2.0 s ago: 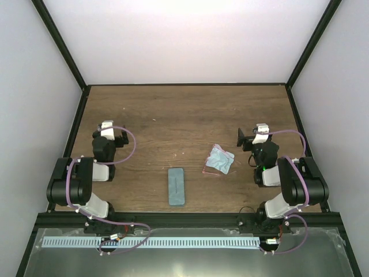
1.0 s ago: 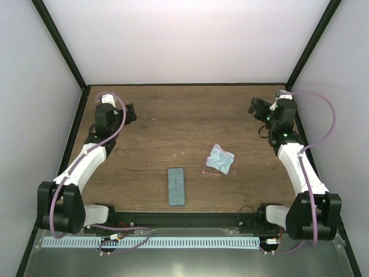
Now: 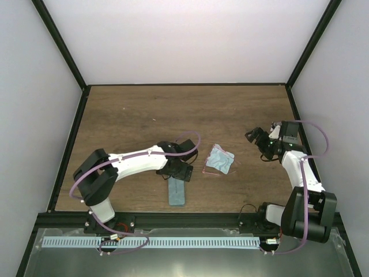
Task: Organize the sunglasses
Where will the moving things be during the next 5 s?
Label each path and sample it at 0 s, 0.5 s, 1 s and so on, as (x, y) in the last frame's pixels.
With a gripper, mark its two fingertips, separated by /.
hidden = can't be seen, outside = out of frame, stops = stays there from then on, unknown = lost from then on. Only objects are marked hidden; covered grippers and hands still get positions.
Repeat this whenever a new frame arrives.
grey glasses case with green lining: (176, 186) (177, 186) (176, 186) (176, 186) (179, 167) (191, 155) (192, 147) (192, 144) (192, 143) (193, 142) (186, 148)
left gripper: (189, 181)/(170, 177) (186, 181)/(171, 178) (189, 183)/(168, 179) (186, 184)/(169, 179) (188, 159)/(187, 149) (197, 148)/(194, 143) (197, 139)/(194, 135) (196, 136)/(193, 132) (194, 134)/(192, 131) (193, 133)/(190, 129) (189, 139)/(186, 136)
right gripper: (245, 136)/(257, 128) (243, 137)/(255, 129) (243, 137)/(255, 129) (242, 139)/(254, 130) (228, 138)/(237, 131) (207, 137)/(209, 133) (197, 143)/(199, 140) stops

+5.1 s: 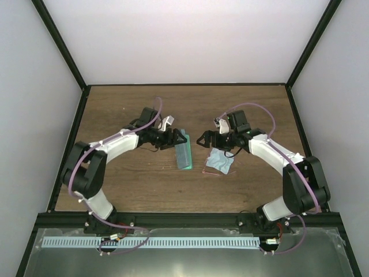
grey glasses case with green lining: (183, 150) (182, 151) (181, 152) (182, 152) (182, 151) (179, 148) (172, 141) (174, 137) hidden (174, 136) (174, 136)
left gripper: (187, 141)/(185, 138) (186, 142)/(184, 139) (183, 141)/(181, 138) (177, 141)/(175, 137) (166, 145)/(164, 141) (159, 147)/(158, 143) (156, 149)/(156, 144) (159, 147)/(158, 140) (194, 150)/(196, 138) (210, 165)/(214, 153) (209, 170)/(213, 159)
right gripper: (197, 143)/(198, 140) (197, 143)/(198, 139) (195, 136)/(196, 132) (191, 129)/(193, 124) (189, 140)/(186, 133) (187, 144)/(183, 136) (189, 144)/(185, 134) (190, 142)/(189, 131) (215, 131)/(218, 118) (228, 136)/(232, 122) (231, 138)/(235, 124)

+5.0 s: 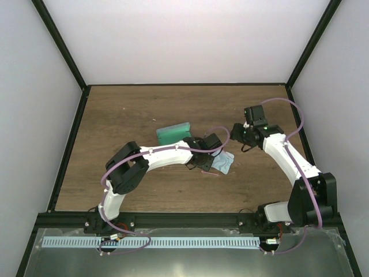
pink-framed sunglasses: (216, 160) (215, 160) (215, 159) (215, 159) (216, 156) (220, 139) (215, 130) stops
light blue cleaning cloth: (220, 160) (219, 160) (219, 160) (219, 159) (219, 158) (219, 159) (219, 159) (219, 159) (216, 161) (212, 167) (212, 171)
left gripper: (208, 170)/(213, 159) (209, 166)/(214, 155) (209, 166)/(215, 155) (209, 167)/(214, 155) (211, 162)/(216, 151) (220, 145)/(225, 134) (212, 135)/(217, 123) (210, 135)/(215, 123) (208, 138)/(212, 125) (202, 146)/(206, 133) (198, 157)/(203, 145)
right gripper: (231, 138)/(235, 124) (230, 138)/(234, 125) (230, 138)/(234, 125) (230, 138)/(234, 125) (230, 138)/(234, 124) (232, 135)/(237, 121) (232, 135)/(238, 120) (229, 149)/(233, 135) (224, 161)/(227, 148) (218, 164)/(220, 151) (217, 162)/(219, 150)

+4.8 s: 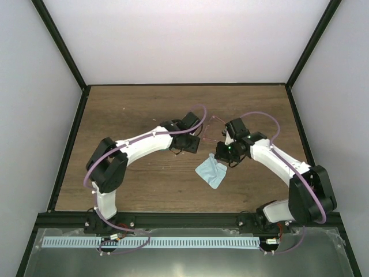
left gripper: (195, 152)/(199, 140) (205, 167)/(210, 155) (205, 168)/(210, 157) (204, 164)/(210, 153) (203, 161)/(209, 149) (203, 157)/(207, 144) (202, 154)/(205, 141) (198, 159)/(199, 145) stops
right gripper: (215, 158)/(218, 147) (221, 169)/(222, 157) (224, 171)/(225, 160) (224, 165)/(225, 153) (220, 156)/(222, 144) (221, 162)/(224, 149) (221, 161)/(224, 147) (219, 146)/(219, 133) (214, 150)/(214, 138) (214, 151)/(213, 140) (214, 151)/(213, 142)

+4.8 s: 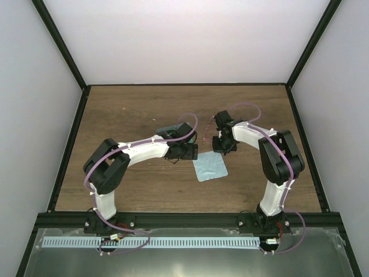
left gripper: (197, 159)/(198, 145) (198, 160)/(199, 146) (198, 160)/(200, 150) (198, 160)/(200, 153) (198, 160)/(200, 155) (198, 162)/(201, 156) (200, 163)/(202, 158) (202, 166)/(205, 160) (202, 169)/(205, 163) (204, 173)/(207, 168) (205, 175)/(208, 170)
right gripper: (214, 151)/(213, 141) (214, 151)/(213, 143) (214, 151)/(213, 143) (214, 151)/(213, 143) (214, 151)/(213, 143) (214, 150)/(213, 143) (215, 151)/(213, 144) (217, 154)/(215, 148) (218, 156)/(216, 149) (220, 159)/(218, 152) (221, 162)/(219, 156)

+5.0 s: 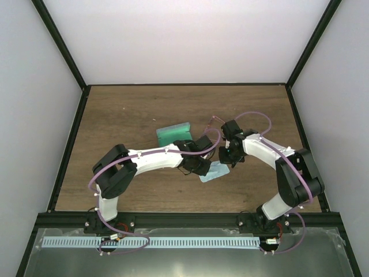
light blue cleaning cloth: (214, 171) (214, 171) (214, 172) (214, 172) (214, 172) (214, 172) (213, 174) (211, 175) (210, 175) (210, 175) (206, 171)
left gripper: (205, 175)/(208, 170) (204, 178)/(208, 173) (204, 181)/(208, 175) (202, 183)/(207, 174) (200, 185)/(206, 174) (201, 183)/(205, 174) (200, 181)/(203, 173) (198, 180)/(201, 172) (198, 179)/(202, 172) (199, 178)/(203, 172) (196, 175)/(200, 169)
right gripper: (221, 163)/(219, 156) (221, 164)/(219, 157) (221, 164)/(220, 158) (221, 163)/(219, 154) (221, 163)/(219, 152) (221, 167)/(219, 156) (221, 169)/(219, 160) (220, 170)/(219, 162) (220, 171)/(219, 162) (220, 170)/(218, 162) (215, 164)/(214, 155)

